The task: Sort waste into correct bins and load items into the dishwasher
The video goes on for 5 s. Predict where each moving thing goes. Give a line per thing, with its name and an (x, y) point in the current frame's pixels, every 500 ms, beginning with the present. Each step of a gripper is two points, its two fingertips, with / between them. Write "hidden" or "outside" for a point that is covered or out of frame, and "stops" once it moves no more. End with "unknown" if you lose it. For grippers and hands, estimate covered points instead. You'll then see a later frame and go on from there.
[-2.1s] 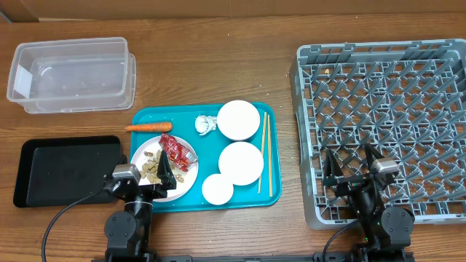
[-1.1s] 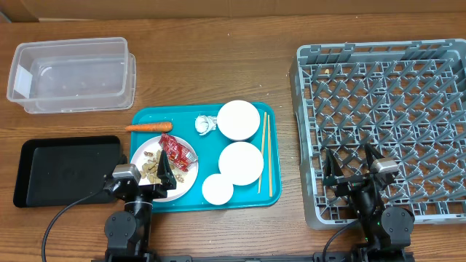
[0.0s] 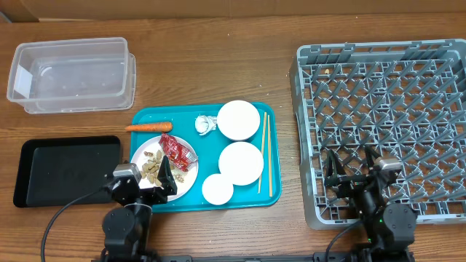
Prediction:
red snack wrapper: (178, 151) (178, 151) (178, 151) (178, 152) (178, 152) (179, 152) (182, 152) (182, 152) (182, 153) (175, 138) (137, 88)
robot's left gripper: (129, 162)/(165, 157) (119, 164)/(159, 155) (141, 157)/(178, 149) (158, 171)/(188, 152) (167, 167)/(185, 155) (172, 162)/(181, 156) (175, 159)/(177, 158) (172, 162)/(180, 156) (175, 162)/(180, 159) (176, 164)/(176, 163) (124, 90)/(124, 90)
robot's right gripper: (330, 151)/(365, 147) (336, 137)/(374, 140) (333, 133)/(369, 139) stops

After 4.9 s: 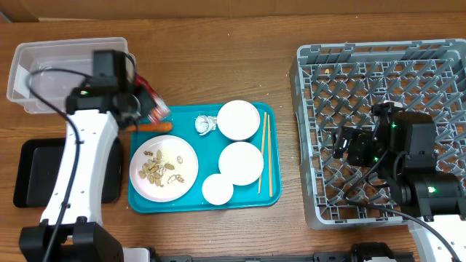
red snack wrapper: (151, 99) (98, 57) (100, 87) hidden (100, 87) stops
crumpled white tissue: (206, 124) (206, 124) (206, 124) (206, 124) (206, 124) (206, 125) (202, 125) (124, 63) (103, 82) hidden (107, 72)
robot's left gripper: (143, 108)/(143, 108) (92, 72)/(93, 72) (100, 81)/(110, 73) (177, 107)/(190, 101) (197, 121)/(209, 117) (202, 119)/(205, 118) (198, 119)/(198, 119) (111, 66)/(111, 66) (90, 75)/(102, 65) (157, 102)/(172, 96) (172, 130)/(189, 125)

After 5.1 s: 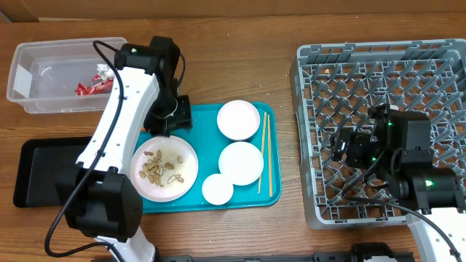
white cup: (218, 189) (218, 189) (217, 191) (216, 192) (228, 178) (259, 141) (291, 105) (307, 116) (310, 114) (312, 113) (323, 113)
robot's left gripper: (171, 137)/(188, 133) (189, 164)/(208, 166) (196, 180)/(216, 182) (205, 190)/(206, 190) (206, 175)/(207, 175) (256, 102)/(256, 102) (272, 109)/(272, 109) (287, 119)/(287, 119) (291, 112)/(291, 112) (292, 110)/(292, 110) (289, 111)/(294, 109)
robot's right gripper: (331, 138)/(368, 145) (331, 138)/(368, 145) (331, 139)/(368, 146) (331, 139)/(368, 146) (331, 140)/(368, 146) (331, 102)/(359, 107) (310, 119)/(320, 112) (313, 120)/(314, 106) (315, 124)/(312, 109) (314, 122)/(313, 111) (313, 120)/(313, 112)

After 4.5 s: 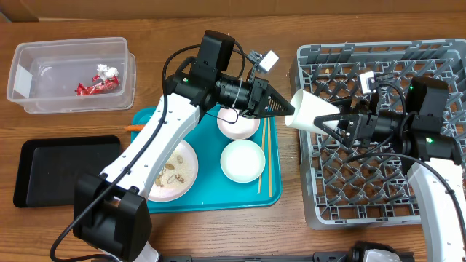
white cup: (312, 113) (323, 113) (335, 113) (370, 129) (420, 156) (437, 172) (435, 175) (435, 175) (435, 175) (435, 175) hidden
white bowl: (242, 161) (242, 161) (242, 161) (242, 161) (242, 161) (242, 161) (242, 161) (242, 161) (242, 161) (241, 161) (272, 133)
robot's left gripper: (292, 110)/(292, 110) (289, 111)/(294, 109) (230, 120)/(243, 115) (143, 132)/(160, 126) (141, 132)/(158, 125) (141, 132)/(159, 125) (140, 132)/(160, 125) stops
robot's right gripper: (314, 122)/(313, 111) (313, 120)/(313, 112) (317, 118)/(328, 121) (414, 126)/(435, 144) (441, 153)/(460, 175) (433, 151)/(462, 185) (398, 121)/(418, 147) (278, 125)/(305, 122) (251, 158)/(271, 154) (260, 163)/(266, 163) (273, 160)/(273, 160)

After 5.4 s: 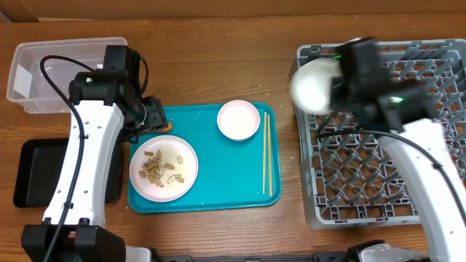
white bowl: (317, 86) hidden hidden (455, 88) (428, 90) (424, 91) stops
pale pink bowl: (238, 120) (238, 120) (238, 120) (238, 120) (238, 120) (238, 120) (238, 120) (238, 120) (237, 121) (240, 121) (316, 86)
robot's right gripper: (356, 89)/(356, 89) outside outside (441, 102)/(451, 106) (387, 76)/(420, 87) (273, 69)/(307, 71) (250, 105)/(270, 105) (253, 121)/(264, 122) (260, 123)/(260, 123) (261, 125)/(262, 125) (339, 63)/(339, 63)

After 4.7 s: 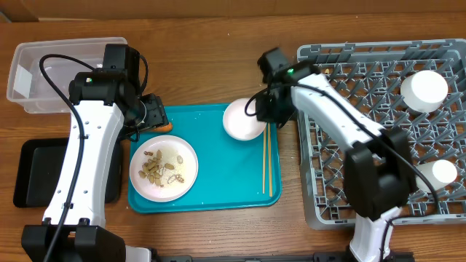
pale pink bowl: (245, 119) (352, 69) (406, 63) (406, 83) (394, 82) (377, 90) (361, 99) hidden (357, 104) stops
robot's right gripper: (270, 116)/(270, 116) (384, 58)/(385, 58) (432, 88)/(432, 88) (418, 103)/(418, 103) (404, 98)/(404, 98) (391, 106)/(391, 106) (356, 120)/(379, 125) (285, 115)/(310, 117) (248, 148)/(270, 148) (249, 158)/(269, 159) (250, 163)/(264, 163)

